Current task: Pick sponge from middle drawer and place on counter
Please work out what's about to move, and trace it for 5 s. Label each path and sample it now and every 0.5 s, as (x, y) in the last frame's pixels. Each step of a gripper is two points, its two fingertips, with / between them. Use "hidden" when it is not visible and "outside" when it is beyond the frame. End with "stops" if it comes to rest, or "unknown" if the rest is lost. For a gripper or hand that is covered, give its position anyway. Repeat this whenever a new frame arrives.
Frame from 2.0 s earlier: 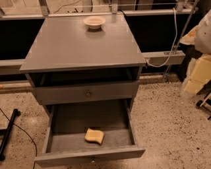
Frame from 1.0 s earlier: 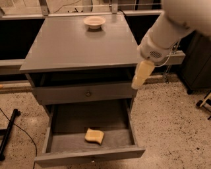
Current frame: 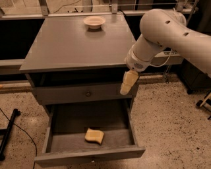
robot gripper with yellow fingers: (123, 94)/(125, 60) (118, 105)/(116, 71) (109, 120)/(107, 86) (103, 126)/(102, 94) (100, 132)/(100, 102) (99, 135)/(95, 106) (99, 142)/(92, 112) (100, 143)/(96, 117) (98, 139)/(97, 125) (98, 141)/(97, 124) (99, 140)/(98, 125)

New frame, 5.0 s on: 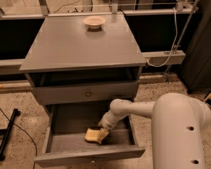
yellow sponge: (95, 136) (94, 136) (96, 135) (99, 132) (104, 125) (107, 120) (107, 116) (106, 102) (103, 89) (96, 69) (89, 49)
robot gripper with yellow fingers: (99, 140)/(98, 125) (98, 139)/(98, 130) (99, 136)/(99, 129) (102, 130)/(101, 126) (108, 123)/(107, 119) (111, 118)/(111, 112) (111, 114)/(110, 108) (110, 100)/(109, 94) (107, 86)/(106, 80) (101, 66)/(99, 59) (94, 45)/(91, 39)

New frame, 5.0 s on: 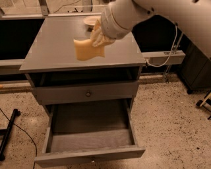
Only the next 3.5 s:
yellow sponge: (89, 49) (90, 43) (91, 37) (94, 32) (97, 33) (101, 38) (105, 45) (105, 45)
robot gripper with yellow fingers: (94, 45)/(91, 39) (94, 39)/(92, 32) (95, 33)/(93, 26) (98, 28)/(95, 21) (101, 30)/(99, 24) (105, 38)/(100, 23) (111, 50)/(100, 11) (121, 47)/(115, 4)

